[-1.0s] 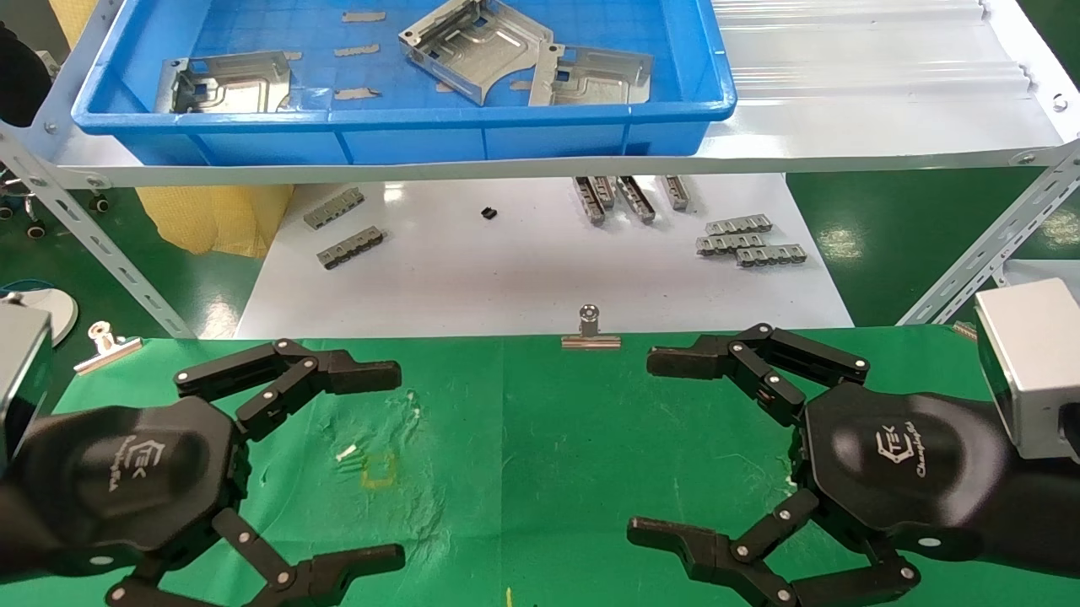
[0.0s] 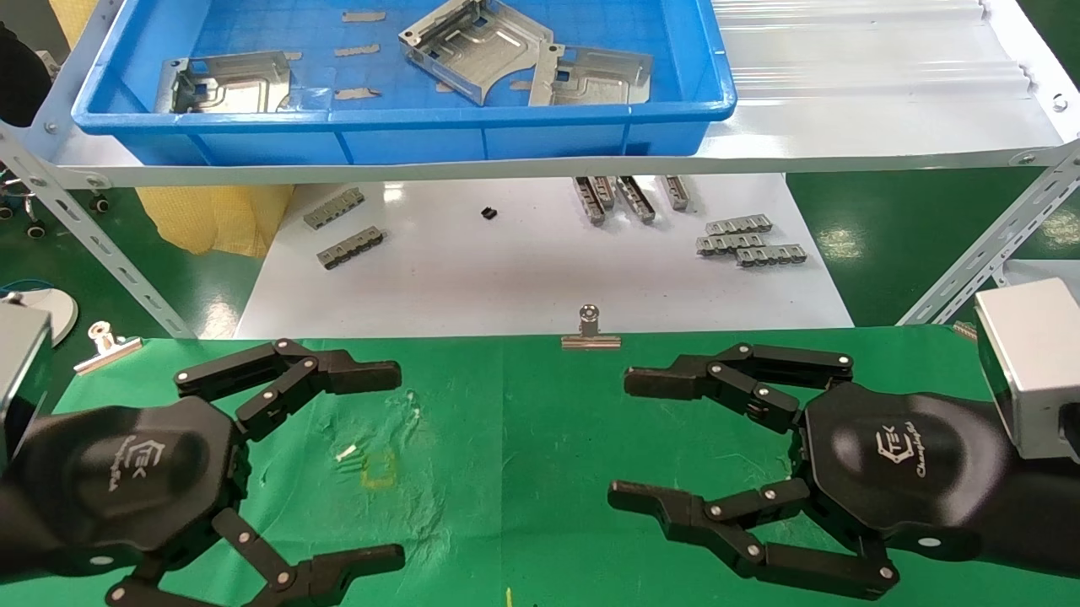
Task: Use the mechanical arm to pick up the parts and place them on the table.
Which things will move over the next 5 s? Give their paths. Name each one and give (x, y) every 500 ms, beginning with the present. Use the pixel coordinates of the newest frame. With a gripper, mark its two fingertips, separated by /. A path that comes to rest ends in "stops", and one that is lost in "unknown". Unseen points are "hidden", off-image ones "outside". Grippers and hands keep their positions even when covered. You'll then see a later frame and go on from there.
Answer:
stamped metal plate: (476, 46) (476, 46) (476, 46) (476, 46) (476, 46) (474, 44) (459, 32) (426, 12) (431, 103) (421, 237) (365, 480)
robot's left gripper: (399, 533)/(395, 383) (399, 533)/(395, 382) (410, 325)/(385, 210) (449, 9)/outside (466, 22)/outside (467, 36)/(418, 1) (441, 11)/outside outside outside (396, 195)/(393, 179) (375, 410)/(377, 397)
robot's right gripper: (623, 505)/(630, 380) (611, 464)/(615, 410) (610, 442)/(610, 430) (610, 440)/(610, 432) (610, 440)/(610, 432) (610, 453)/(612, 420) (617, 489)/(623, 391) (634, 524)/(640, 368) (640, 533)/(646, 363) stops

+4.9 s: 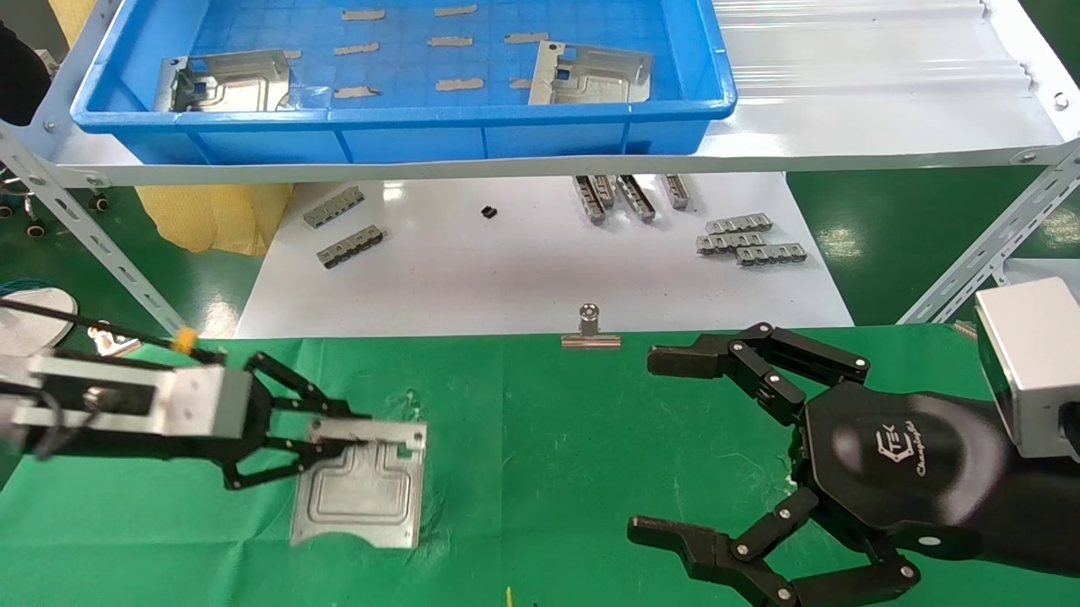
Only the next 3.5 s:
stamped metal plate: (361, 484) (381, 464) stops
robot's left gripper: (375, 394)/(376, 381) (381, 414)/(383, 400) (374, 401)/(371, 366) (371, 406)/(363, 342) (385, 402)/(369, 322) (394, 405)/(376, 315) (398, 440)/(383, 330) (399, 531)/(395, 382)

